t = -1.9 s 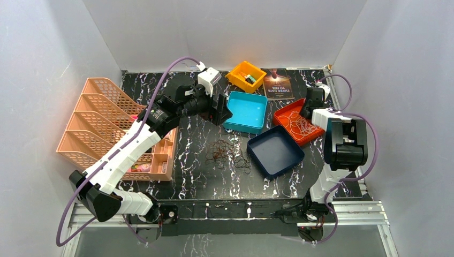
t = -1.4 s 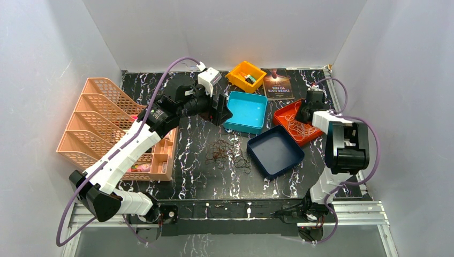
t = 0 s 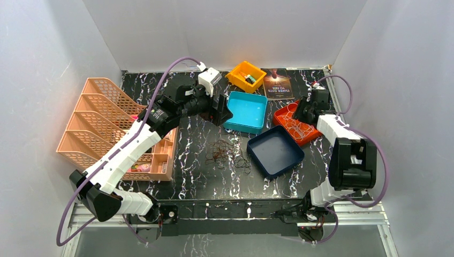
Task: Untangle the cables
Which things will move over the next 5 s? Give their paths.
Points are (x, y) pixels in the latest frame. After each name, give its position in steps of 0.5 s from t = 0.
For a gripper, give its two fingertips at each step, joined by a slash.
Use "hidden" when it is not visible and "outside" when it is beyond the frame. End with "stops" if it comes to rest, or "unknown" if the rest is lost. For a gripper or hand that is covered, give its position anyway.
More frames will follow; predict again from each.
robot's left gripper: (219, 105)/(233, 115) (220, 105)/(234, 115) (219, 108)/(233, 117) (219, 108)/(233, 117) (219, 108)/(233, 117) (219, 107)/(232, 117) (218, 107)/(232, 117) (218, 107)/(232, 117) (218, 107)/(232, 116) (215, 105)/(230, 114) (213, 111)/(231, 118)
robot's right gripper: (293, 115)/(301, 118) (300, 105)/(311, 109) (285, 109)/(292, 112) (295, 115)/(298, 116) (295, 97)/(304, 100) (291, 102)/(297, 104) (293, 113)/(296, 115) (293, 116)/(298, 118) (297, 99)/(307, 102) (292, 102)/(301, 106) (291, 102)/(300, 107)

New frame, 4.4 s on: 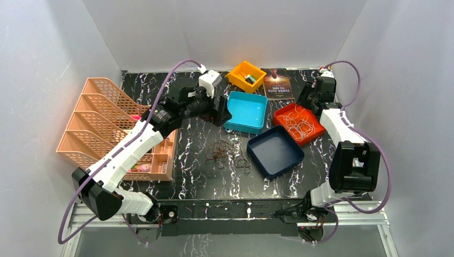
black cable: (236, 159) (236, 159) (236, 159) (236, 159) (236, 159) (236, 159) (236, 159) (236, 159) (234, 158) (230, 155) (227, 152)
brown cable bundle: (220, 151) (220, 151) (220, 151) (220, 151) (220, 151) (220, 151) (219, 152) (218, 152) (214, 152) (211, 152) (209, 152)
robot's left gripper: (217, 106)/(232, 116) (214, 108)/(230, 116) (210, 111)/(229, 117) (207, 116)/(227, 120) (206, 121)/(225, 126) (207, 129)/(225, 134) (213, 139)/(229, 143) (215, 147)/(228, 151) (216, 148)/(217, 148) (212, 145)/(212, 145) (209, 148)/(209, 148)
robot's right gripper: (297, 99)/(306, 102) (289, 101)/(299, 105) (290, 103)/(301, 108) (286, 107)/(299, 111) (262, 112)/(275, 112) (257, 124)/(270, 124) (257, 128)/(271, 128) (257, 128)/(271, 129) (257, 128)/(271, 129) (243, 139)/(255, 136) (229, 157)/(240, 152)

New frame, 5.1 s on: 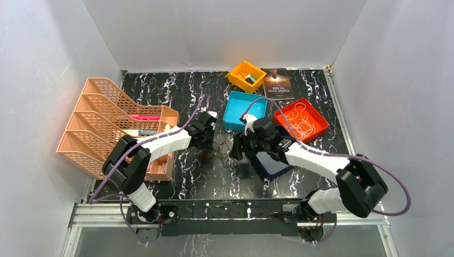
black cable: (227, 152) (227, 151) (228, 150) (232, 146) (239, 136) (246, 128) (256, 121) (269, 120) (279, 125) (281, 131) (278, 135)
robot's left gripper: (209, 148)/(209, 148) (209, 148)/(209, 148) (209, 148)/(209, 148) (209, 148)/(209, 148) (209, 148)/(209, 148) (208, 148)/(208, 148) (208, 140)/(213, 141) (204, 131)/(217, 134) (202, 123)/(218, 127) (207, 116)/(223, 122) (216, 116)/(230, 125)
robot's right gripper: (229, 155)/(241, 150) (228, 162)/(239, 157) (236, 160)/(236, 160) (247, 140)/(247, 140) (268, 119)/(268, 119) (290, 101)/(290, 101) (283, 99)/(283, 99) (287, 110)/(287, 110) (291, 116)/(291, 116) (283, 117)/(283, 117) (280, 116)/(280, 116)

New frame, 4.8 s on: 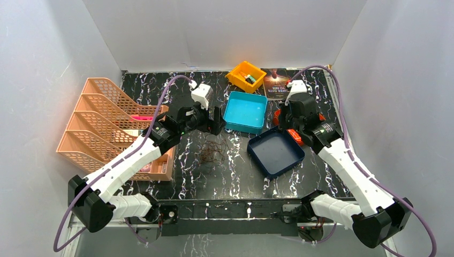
black cable: (279, 133) (276, 138) (274, 143) (273, 149) stops
robot's left gripper: (210, 116)/(226, 123) (216, 117)/(231, 125) (214, 119)/(230, 126) (213, 120)/(229, 127) (212, 120)/(227, 127) (206, 123)/(223, 128) (203, 130)/(219, 135) (202, 134)/(218, 139) (202, 141)/(216, 144) (203, 143)/(215, 146) (193, 143)/(208, 144)
robot's right gripper: (280, 117)/(280, 117) (282, 116)/(282, 116) (284, 128)/(284, 128) (273, 142)/(279, 141) (275, 136)/(286, 134) (273, 122)/(284, 121) (268, 122)/(279, 121) (267, 125)/(278, 125) (264, 127)/(276, 127) (245, 134)/(254, 132) (221, 144)/(229, 143)

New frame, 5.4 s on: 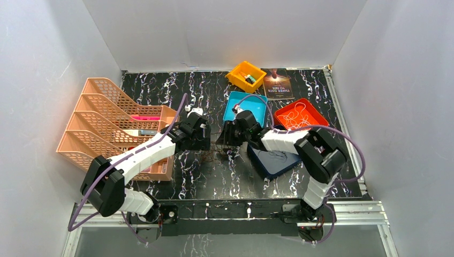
brown cable bundle: (211, 152) (212, 151) (216, 147) (217, 145) (216, 146) (216, 144) (217, 143) (220, 143) (220, 143) (219, 143) (222, 138)
thin dark brown cable: (216, 149) (216, 148) (218, 143) (217, 138) (215, 137) (215, 137) (216, 137) (217, 137) (216, 133) (215, 124) (214, 102)
robot's left gripper: (191, 145)/(206, 146) (191, 144)/(206, 145) (188, 134)/(204, 135) (196, 129)/(210, 135) (207, 124)/(220, 133) (215, 116)/(227, 124) (221, 110)/(227, 114) (223, 111)/(223, 111) (216, 112)/(216, 112) (215, 101)/(215, 101) (215, 87)/(215, 87)
robot's right gripper: (216, 142)/(223, 143) (220, 142)/(220, 142) (216, 124)/(216, 124) (211, 116)/(211, 116) (210, 112)/(210, 112) (213, 106)/(213, 106) (214, 108)/(214, 108) (219, 107)/(221, 108) (235, 120)/(242, 118) (221, 123)/(230, 114) (206, 109)/(211, 105)

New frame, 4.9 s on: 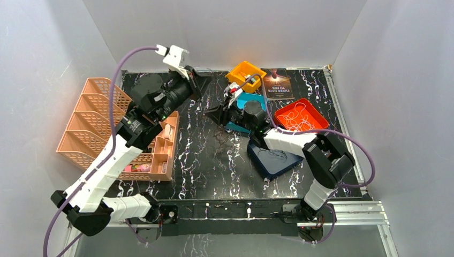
brown cable bundle: (223, 136) (218, 145) (213, 151) (213, 155) (212, 158) stops
thin dark brown cable: (214, 106) (213, 86) (208, 68) (210, 65) (212, 62) (215, 70) (226, 74) (233, 82) (240, 90) (240, 98) (240, 105)
robot's left gripper: (213, 75)/(213, 75) (208, 43)/(208, 43) (203, 20)/(203, 20) (206, 9)/(206, 9) (209, 17)/(209, 17) (212, 28)/(212, 28) (224, 40)/(224, 40) (238, 47)/(238, 47) (245, 55)/(245, 55) (246, 75)/(246, 75) (248, 92)/(248, 92)
robot's right gripper: (206, 113)/(209, 109) (206, 132)/(209, 129) (211, 160)/(213, 157) (212, 170)/(215, 166) (213, 154)/(219, 147) (236, 134)/(247, 128) (284, 112)/(297, 114) (291, 111)/(304, 115) (290, 115)/(302, 119) (288, 118)/(300, 122) (287, 121)/(298, 124)

